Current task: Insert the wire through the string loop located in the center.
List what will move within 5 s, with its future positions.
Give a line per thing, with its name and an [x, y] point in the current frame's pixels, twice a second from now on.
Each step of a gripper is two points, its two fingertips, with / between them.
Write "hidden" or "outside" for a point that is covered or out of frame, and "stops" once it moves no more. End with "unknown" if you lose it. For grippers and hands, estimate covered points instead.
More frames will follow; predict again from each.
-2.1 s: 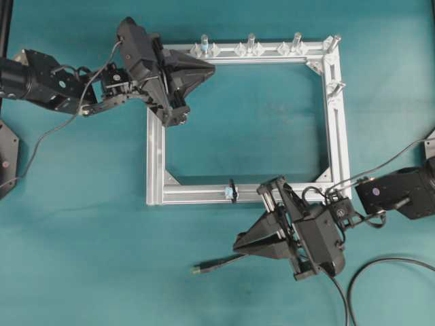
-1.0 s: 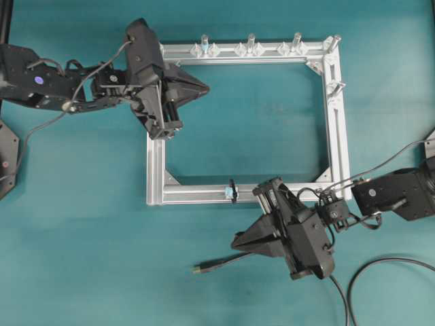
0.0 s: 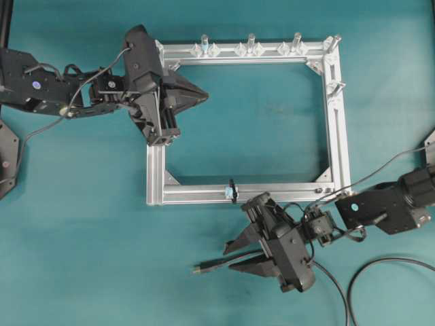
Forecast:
black USB cable: [329, 274] [329, 274] [329, 274] [329, 275] [328, 275] [329, 274] [330, 273] [331, 273] [334, 272] [342, 269] [355, 260]
robot's left gripper: [204, 94]/[205, 98] [200, 108]/[201, 112] [197, 110]/[198, 114] [196, 111]/[197, 115] stops
robot's right gripper: [234, 276]/[224, 256] [233, 276]/[224, 256] [231, 276]/[223, 257] [232, 271]/[227, 260] [232, 268]/[230, 263] [232, 268]/[230, 262] [233, 267]/[231, 261] [234, 266]/[232, 260] [236, 265]/[234, 259] [249, 251]/[247, 246] [272, 228]/[271, 222]

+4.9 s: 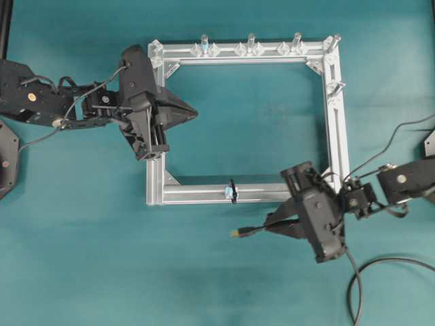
black USB cable: [353, 262] [363, 254] [364, 250] [364, 250] [363, 250] [358, 250] [346, 248] [335, 248] [328, 247] stops
robot's left gripper: [194, 112]/[195, 117] [194, 112]/[194, 116] [194, 113]/[194, 117] [193, 113]/[194, 117] [194, 112]/[195, 117] [194, 113]/[194, 117] [194, 113]/[195, 117] [193, 113]/[194, 117] [193, 113]/[194, 117] [193, 113]/[194, 117] [196, 126]/[197, 130]
robot's right gripper: [267, 234]/[265, 228] [283, 204]/[281, 199] [287, 191]/[286, 185] [287, 191]/[286, 185] [288, 191]/[286, 185] [278, 192]/[277, 187] [260, 191]/[260, 185] [245, 191]/[244, 185] [236, 192]/[236, 186] stops

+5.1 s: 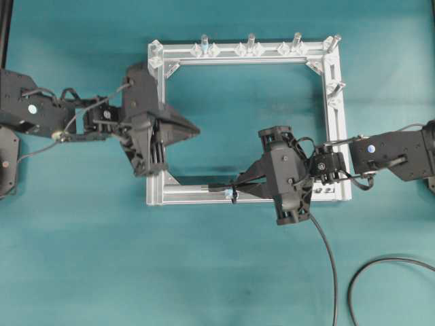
robot's left gripper: [196, 132]/[197, 136] [197, 151]/[198, 168] [201, 180]/[198, 213] [201, 177]/[198, 216] [207, 176]/[205, 213] [222, 176]/[221, 212] [222, 185]/[222, 198] stops
robot's right gripper: [236, 192]/[236, 186] [236, 191]/[235, 186] [236, 191]/[236, 186] [236, 191]/[236, 186] [236, 192]/[236, 186] [236, 191]/[235, 186] [236, 191]/[236, 186] [236, 191]/[235, 186] [238, 191]/[237, 185] [240, 192]/[239, 183] [249, 197]/[246, 173]

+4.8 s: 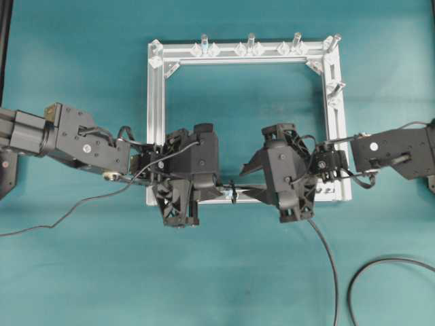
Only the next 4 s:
black USB cable: [327, 247] [322, 247] [283, 245] [268, 242] [264, 240] [264, 240] [268, 241] [275, 242] [275, 242]
robot's left gripper: [220, 184]/[220, 196] [214, 184]/[214, 196] [170, 175]/[170, 187] [144, 170]/[144, 182] [126, 169]/[127, 181] [122, 176]/[122, 188] [122, 174]/[123, 191] [127, 170]/[127, 195] [128, 165]/[126, 191]
robot's right gripper: [243, 198]/[240, 174] [255, 196]/[252, 172] [256, 196]/[253, 173] [256, 196]/[253, 172] [256, 196]/[253, 172] [256, 196]/[253, 172] [256, 196]/[253, 173] [255, 196]/[252, 172] [257, 188]/[254, 162]

